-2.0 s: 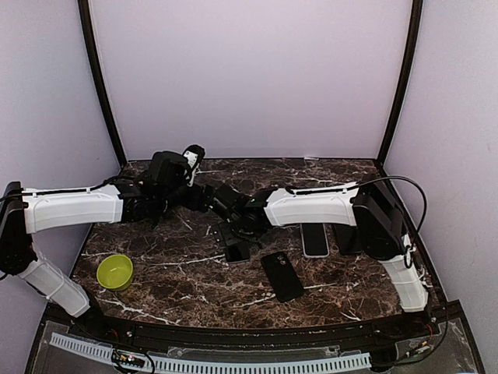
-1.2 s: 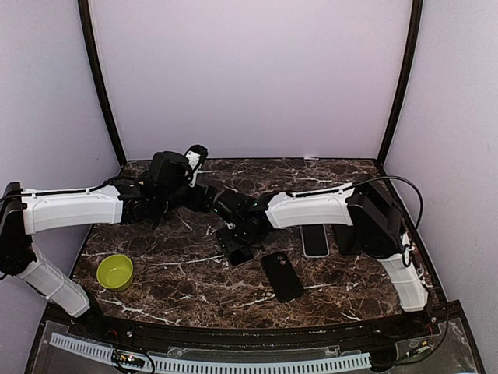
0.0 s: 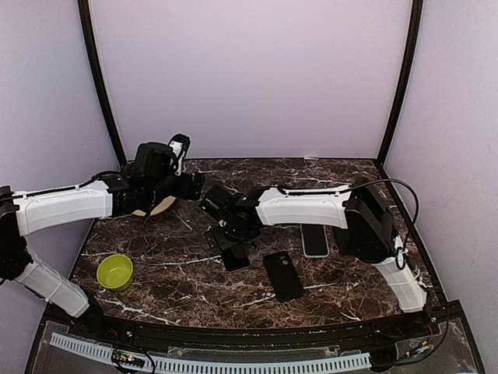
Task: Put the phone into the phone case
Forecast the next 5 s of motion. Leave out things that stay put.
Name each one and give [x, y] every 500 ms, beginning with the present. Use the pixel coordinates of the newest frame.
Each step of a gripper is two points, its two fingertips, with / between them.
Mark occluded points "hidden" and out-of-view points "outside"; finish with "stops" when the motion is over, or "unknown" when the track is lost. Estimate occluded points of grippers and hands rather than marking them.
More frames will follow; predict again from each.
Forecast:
dark phone with pink rim: [231, 252] [236, 263] [241, 274] [244, 281] [244, 281] [242, 274] [271, 265] [280, 273] [282, 276] stops
robot's right gripper: [215, 246]/[244, 234] [222, 249]/[243, 241] [228, 276]/[249, 263] [233, 288]/[256, 271] [234, 287]/[254, 272] [232, 279]/[252, 266] [255, 262]/[279, 251] [267, 269]/[291, 260] [270, 274]/[293, 264] [271, 276]/[294, 267] [271, 284]/[302, 271]

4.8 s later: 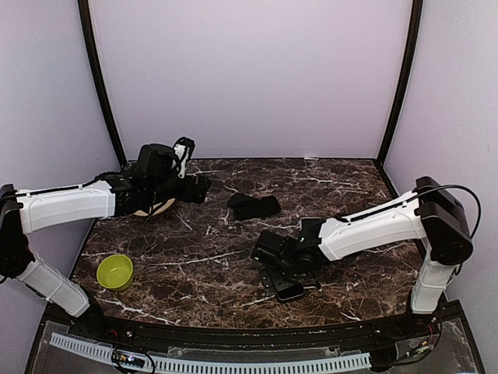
dark phone with pink rim: [282, 277] [282, 277] [282, 277] [280, 275] [267, 245] [255, 225] [249, 221] [246, 219] [241, 216] [236, 223] [234, 227]
black phone case with camera cutout: [283, 277] [283, 277] [282, 277] [280, 275] [267, 245] [255, 225] [249, 221] [246, 219] [241, 216] [236, 223] [234, 227]
robot's left gripper: [181, 175]/[210, 183] [181, 175]/[210, 183] [182, 176]/[210, 184] [189, 180]/[215, 188] [227, 207]/[247, 217] [239, 211]/[252, 219] [247, 213]/[250, 215] [245, 214]/[246, 215] [238, 212]/[238, 215] [233, 223]/[232, 227] [232, 220]/[231, 225]
robot's right gripper: [269, 283]/[300, 270] [272, 283]/[303, 271] [271, 284]/[295, 275] [269, 282]/[293, 273] [261, 252]/[286, 243] [240, 235]/[266, 222] [239, 232]/[265, 217] [237, 229]/[268, 209] [247, 244]/[267, 212] [250, 252]/[255, 235] [248, 249]/[248, 247]

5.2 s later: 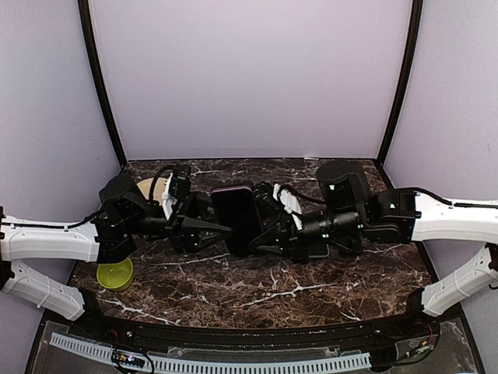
dark phone with pink rim: [238, 220] [247, 200] [250, 208] [255, 218] [257, 223] [255, 228] [254, 232] [256, 233] [257, 235] [258, 237] [255, 232]
black phone case with camera cutout: [238, 220] [247, 200] [250, 208] [255, 218] [257, 223] [255, 228] [254, 232] [256, 233] [257, 235] [258, 237] [255, 232]
robot's left gripper: [236, 213]/[231, 232] [242, 230]/[241, 233] [243, 234]/[242, 238] [246, 243]/[245, 247] [246, 245]/[245, 249] [248, 237]/[247, 247] stops
robot's right gripper: [250, 245]/[251, 242] [254, 228]/[254, 225] [250, 227]/[253, 210] [252, 206]/[255, 189] [249, 211]/[249, 205] [244, 221]/[245, 215] [243, 225]/[247, 205] [244, 219]/[248, 193] [243, 223]/[244, 218] [243, 223]/[243, 217] [245, 231]/[249, 204]

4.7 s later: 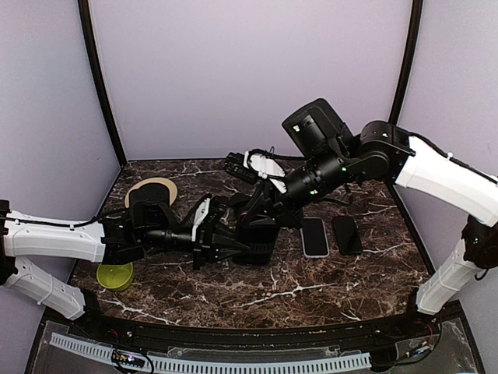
dark phone with pink rim: [258, 237] [254, 230] [255, 240] [261, 262] [257, 275] [254, 284] [255, 284] [255, 284] [255, 284] [253, 284] [261, 263]
black phone case with camera cutout: [258, 237] [254, 230] [255, 240] [261, 262] [257, 275] [254, 284] [255, 284] [255, 284] [255, 284] [253, 284] [261, 263]
robot's left gripper: [249, 244]/[249, 249] [247, 236]/[247, 240] [248, 241]/[248, 246] [251, 236]/[249, 266] [242, 249]/[241, 272] [245, 271]/[245, 277] [245, 272]/[245, 278] [245, 273]/[245, 277] [245, 273]/[245, 276] [243, 271]/[244, 275] [241, 255]/[241, 278]
robot's right gripper: [243, 223]/[243, 217] [257, 233]/[261, 205] [261, 232]/[261, 229] [267, 258]/[267, 255] [264, 272]/[264, 268] [260, 284]/[260, 280] [259, 282]/[260, 278] [256, 284]/[257, 269] [256, 280]/[256, 271] [257, 280]/[258, 277] [267, 262]/[267, 259]

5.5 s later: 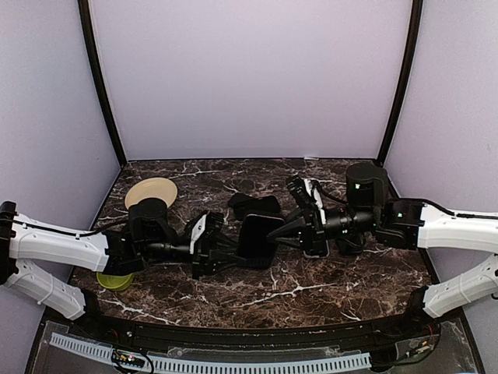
dark phone with pink rim: [259, 241] [254, 240] [253, 237] [248, 241] [244, 236] [247, 239] [270, 231] [277, 236] [280, 240] stops
black phone case with camera cutout: [259, 241] [254, 240] [253, 237] [248, 241] [244, 236] [247, 239] [270, 231] [277, 236] [280, 240] stops
robot's left gripper: [245, 250]/[245, 261] [244, 248]/[244, 254] [243, 246]/[243, 250] [238, 250]/[238, 255] [236, 245]/[237, 249] [234, 233]/[236, 254] [216, 200]/[231, 228] [218, 206]/[234, 233] stops
robot's right gripper: [268, 237]/[268, 233] [263, 234]/[263, 231] [262, 232]/[262, 229] [259, 227]/[258, 216] [256, 229]/[255, 221] [255, 228]/[255, 226] [274, 219]/[275, 218] [283, 227]/[284, 228] [286, 229]/[290, 230] [290, 226]/[295, 227] [287, 195]/[304, 194]

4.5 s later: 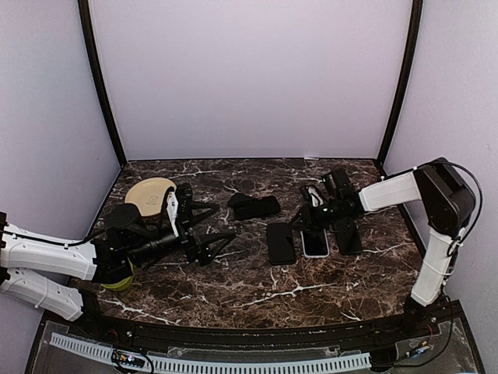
plain black phone case: [257, 207] [257, 207] [257, 207] [257, 207] [260, 205] [267, 213] [272, 234] [278, 255] [271, 271] stops
robot's left gripper: [219, 207]/[234, 234] [219, 207]/[234, 234] [220, 207]/[235, 235] [220, 207]/[236, 234] [217, 205]/[235, 231] [210, 202]/[231, 219] [216, 215]/[237, 229] [227, 238]/[246, 251] [246, 250]/[255, 271] [255, 267]/[256, 279] [256, 276]/[256, 277]
robot's right gripper: [290, 225]/[296, 227] [286, 194]/[304, 193] [274, 200]/[289, 198] [276, 204]/[277, 204] [280, 199]/[280, 199] [280, 188]/[280, 189] [288, 210]/[288, 210] [295, 235]/[295, 235] [290, 249]/[290, 249] [288, 243]/[288, 243] [287, 250]/[290, 240]

